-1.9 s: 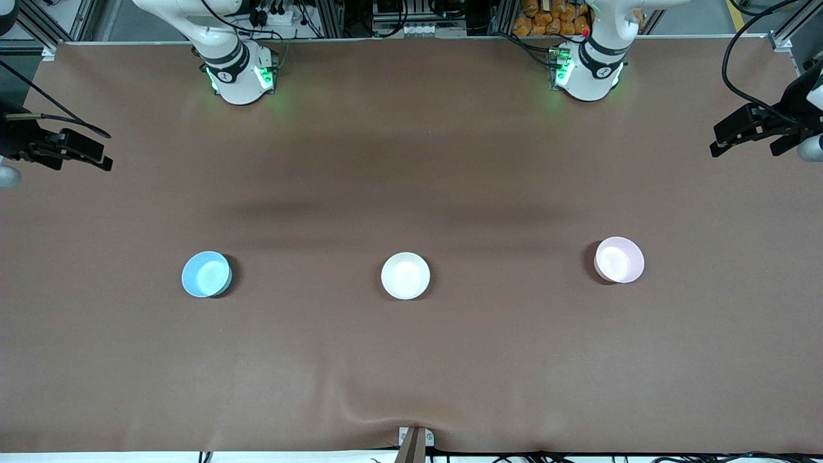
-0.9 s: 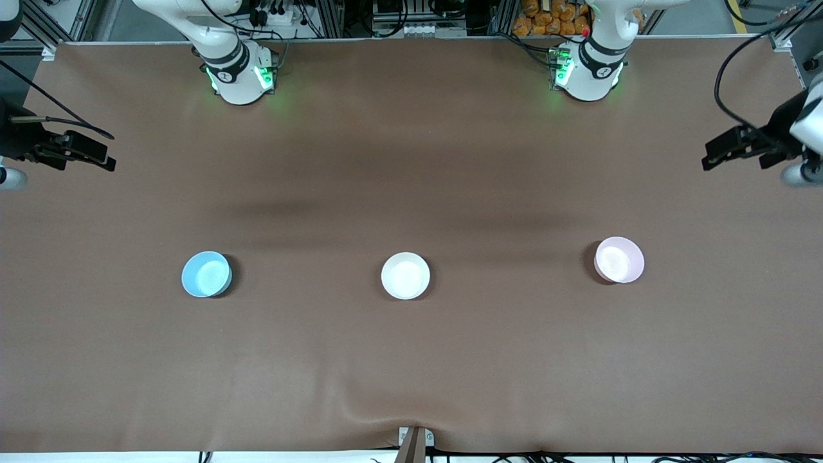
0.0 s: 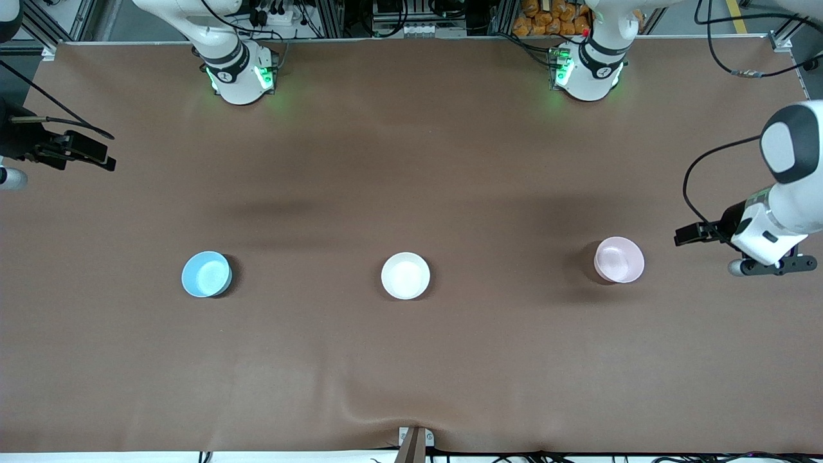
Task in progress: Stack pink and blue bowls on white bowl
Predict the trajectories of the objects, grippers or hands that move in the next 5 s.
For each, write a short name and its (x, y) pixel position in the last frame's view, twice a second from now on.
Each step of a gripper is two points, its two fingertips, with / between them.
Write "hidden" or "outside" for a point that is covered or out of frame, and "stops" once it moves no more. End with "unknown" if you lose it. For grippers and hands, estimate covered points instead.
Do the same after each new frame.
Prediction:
pink bowl: (619, 260) (619, 260) (619, 260) (619, 260) (620, 268) (609, 281) (546, 292) (472, 295) (417, 283) (409, 278) (405, 277)
robot's left gripper: (678, 242)/(718, 239) (662, 261)/(699, 258) (639, 266)/(665, 265) (632, 267)/(650, 267) (641, 269)/(642, 269) (639, 280)/(639, 280) (570, 287)/(571, 287) (493, 289)/(494, 288) (434, 272)/(435, 272) (422, 264)/(423, 263) (424, 269)/(425, 269)
robot's right gripper: (67, 165)/(112, 166) (40, 152)/(91, 155) (42, 151)/(93, 154) (46, 151)/(95, 154) (58, 158)/(105, 160) (77, 180)/(121, 181) (80, 183)/(124, 184) (81, 185)/(125, 186) (108, 231)/(146, 234) (140, 261)/(174, 265) (162, 267)/(193, 270)

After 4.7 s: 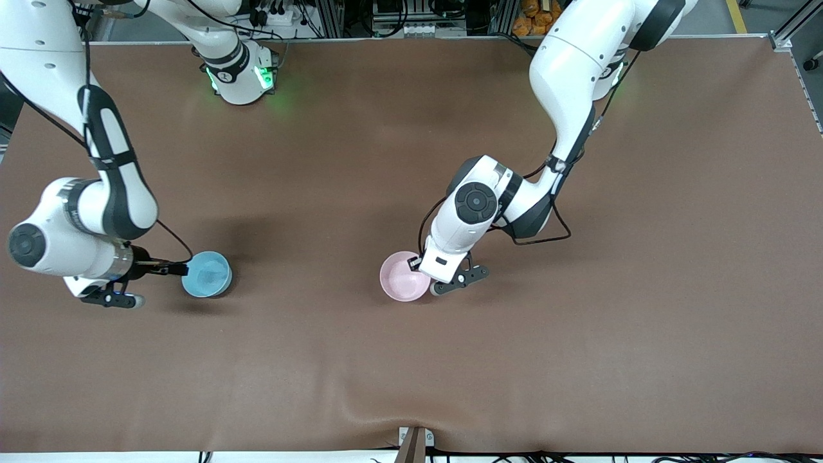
blue bowl: (206, 274) (205, 274) (205, 273) (205, 273) (207, 272) (210, 271) (209, 271) (208, 270) (207, 270) (209, 270) (228, 270)
robot's left gripper: (425, 268)/(426, 268) (424, 269)/(425, 269) (424, 268)/(425, 268) (420, 271)/(427, 269) (413, 275)/(444, 263) (482, 287)/(520, 273) (563, 290)/(604, 280) (623, 260)/(667, 255) (654, 215)/(701, 210) (674, 182)/(725, 177) (677, 182)/(730, 178)
robot's right gripper: (151, 266)/(183, 270) (167, 267)/(198, 270) (182, 268)/(198, 270) (190, 270)/(192, 270) (185, 266)/(188, 266) (184, 255)/(186, 255) (182, 258)/(184, 258) (183, 263)/(186, 263) (185, 266)/(187, 266) (188, 267)/(189, 267) (197, 265)/(198, 265)

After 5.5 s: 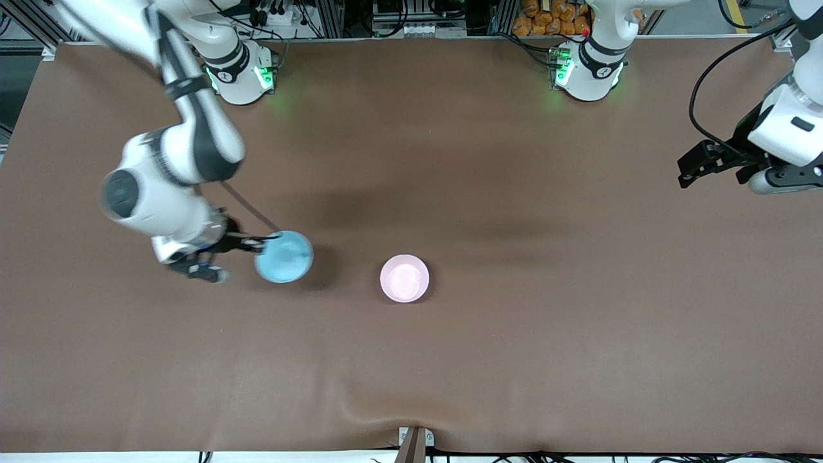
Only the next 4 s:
blue bowl: (283, 257) (339, 265) (395, 273) (404, 277) stops
robot's left gripper: (683, 184)/(736, 179) (691, 171)/(745, 168) stops
robot's right gripper: (260, 249)/(260, 249) (360, 240)/(361, 240) (387, 257)/(387, 257) (385, 259)/(387, 261) (359, 258)/(382, 275) (248, 255)/(281, 271) (127, 218)/(169, 222) (58, 164)/(107, 163) (51, 150)/(101, 150)

